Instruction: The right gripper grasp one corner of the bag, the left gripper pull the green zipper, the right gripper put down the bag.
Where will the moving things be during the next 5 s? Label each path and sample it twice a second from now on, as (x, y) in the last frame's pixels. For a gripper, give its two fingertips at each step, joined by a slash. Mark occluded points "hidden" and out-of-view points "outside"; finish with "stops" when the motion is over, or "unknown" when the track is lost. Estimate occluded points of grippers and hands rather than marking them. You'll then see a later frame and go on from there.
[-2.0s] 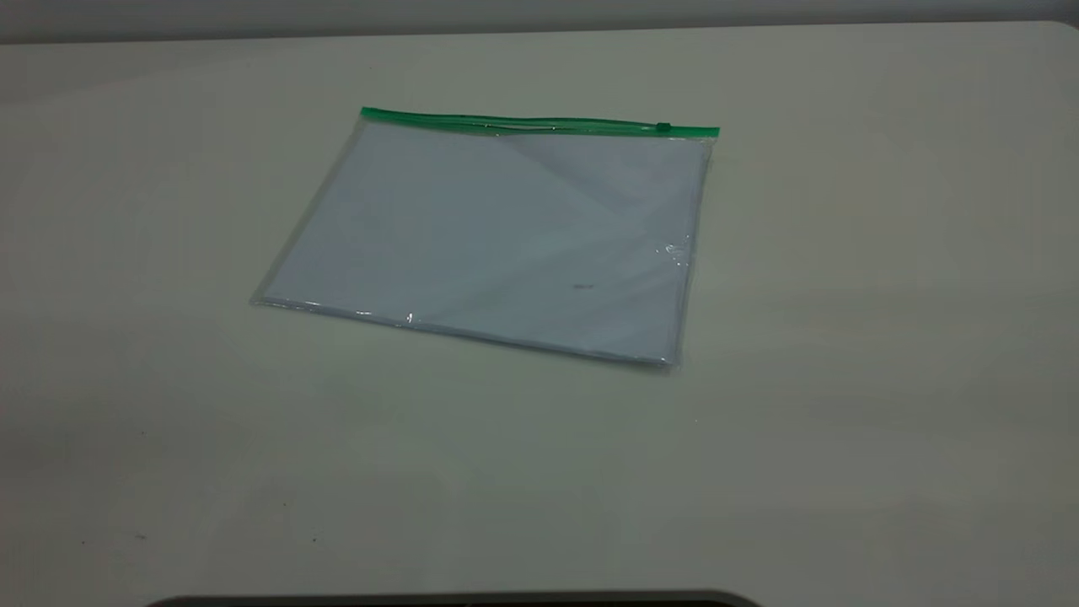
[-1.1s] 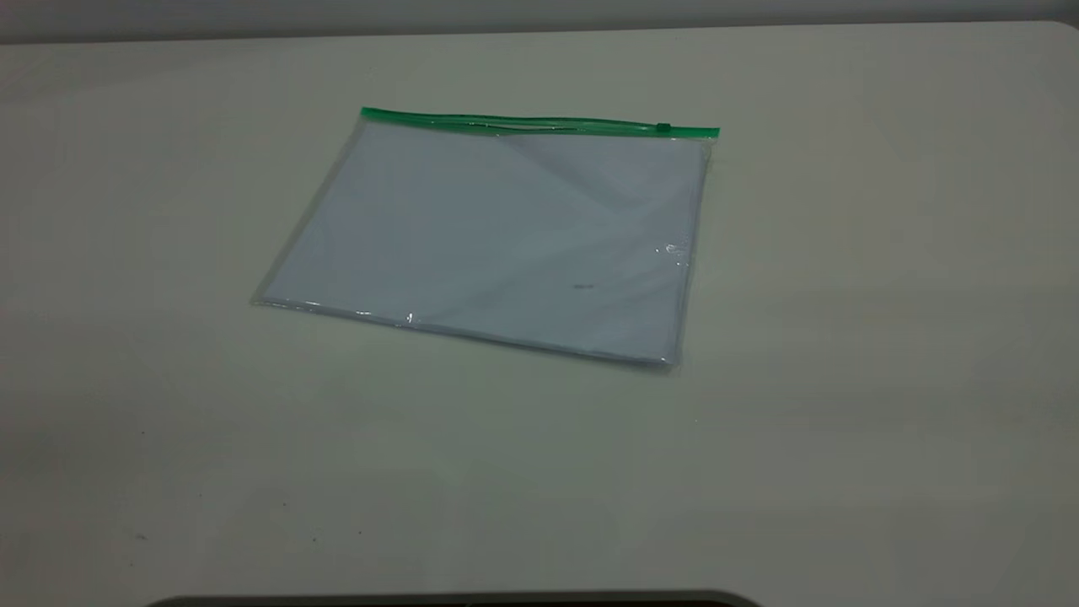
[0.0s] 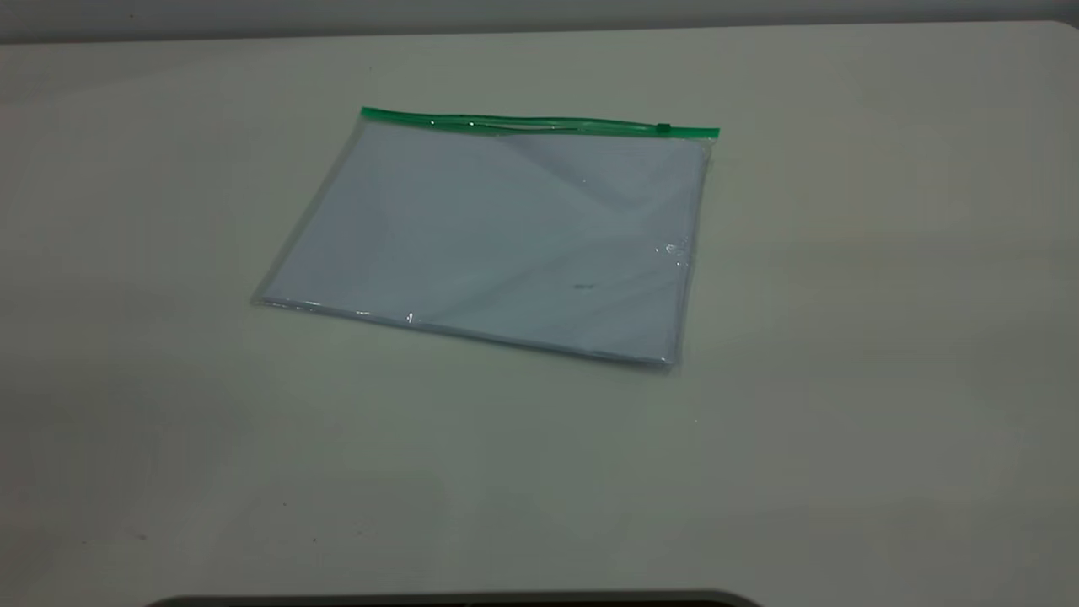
clear plastic bag with green zipper: (502, 234) (502, 234) (502, 234) (502, 234) (502, 233) (502, 231) (502, 230) (489, 241) (453, 277) (437, 292) (437, 292)
robot's left gripper: outside outside outside outside outside outside outside (461, 28)/(498, 30) (568, 88)/(597, 101) (593, 113)/(615, 127) (601, 128)/(622, 140)
robot's right gripper: outside outside (857, 85)/(914, 91) (721, 148)/(759, 157) (696, 174)/(727, 176) (670, 167)/(697, 174) (666, 153)/(673, 156) (649, 153)/(650, 153) (620, 184)/(621, 185) (603, 195)/(604, 195) (603, 195)/(604, 196)

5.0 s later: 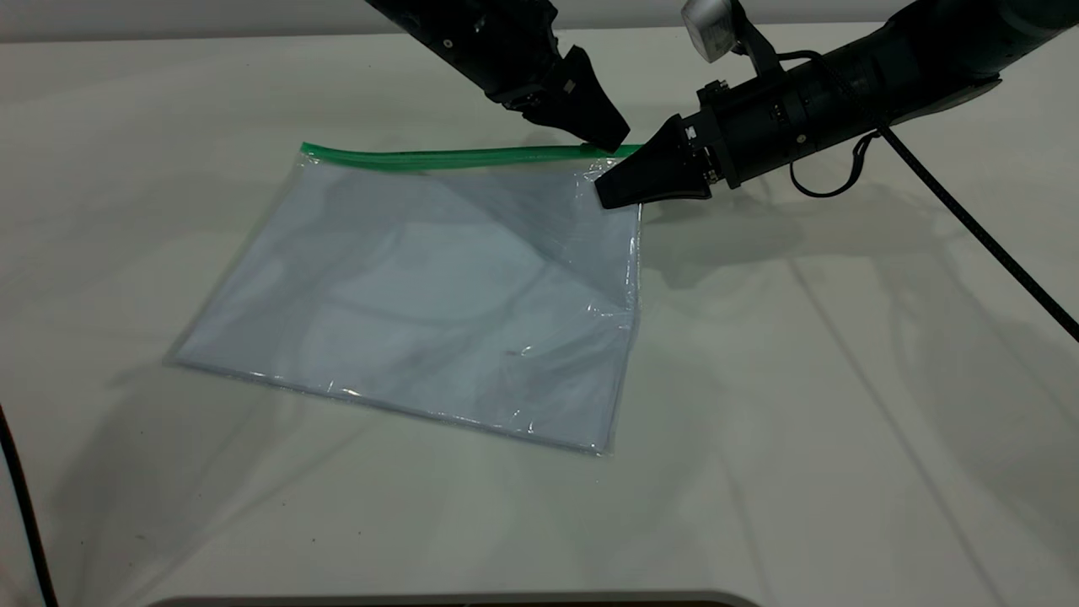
clear plastic bag with green zipper: (437, 292) (437, 292) (437, 293) (440, 293) (443, 292) (456, 284) (462, 274) (464, 270) (465, 270) stops
robot's left gripper: (601, 128)/(622, 140) (597, 134)/(613, 145) (599, 145)/(615, 155) (604, 148)/(610, 152) (599, 148)/(602, 150) (581, 141)/(585, 143) (511, 127)/(514, 129) (428, 127)/(431, 129) (372, 123)/(376, 125) (327, 118)/(331, 121) (311, 120)/(315, 123)
robot's right gripper: (603, 195)/(604, 196) (603, 195)/(604, 196) (604, 198)/(605, 198) (604, 198)/(605, 198) (611, 193)/(612, 193) (623, 184)/(624, 185) (638, 172)/(639, 173) stops

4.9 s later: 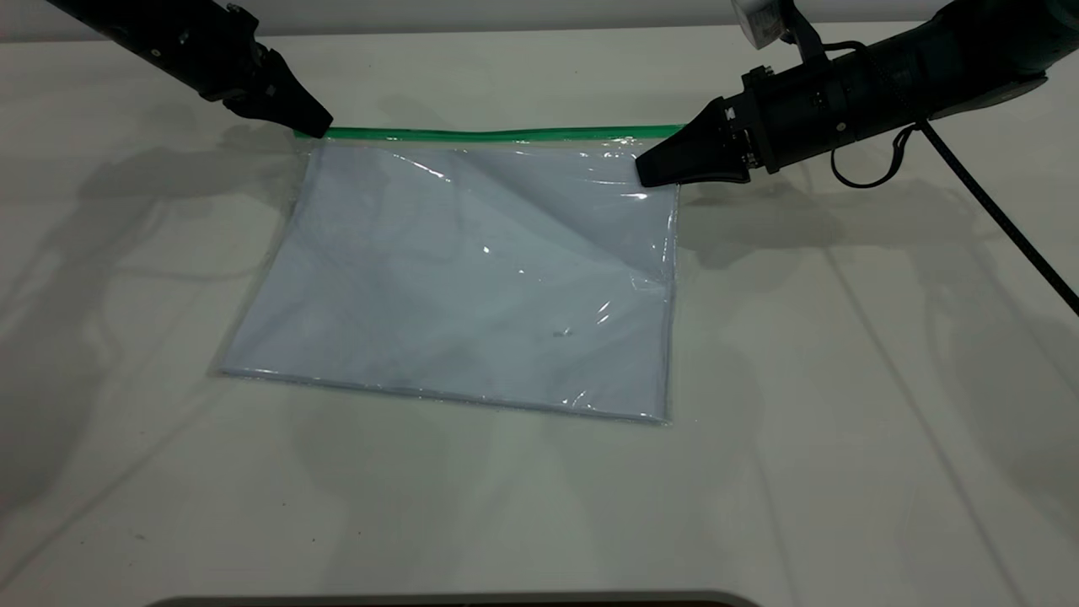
robot's left gripper: (311, 120)/(316, 123) (309, 96)/(325, 107) outside outside outside outside outside outside outside outside outside
robot's right gripper: (646, 173)/(647, 174) (655, 178)/(656, 179) (697, 165)/(724, 159) outside outside outside outside outside outside outside outside

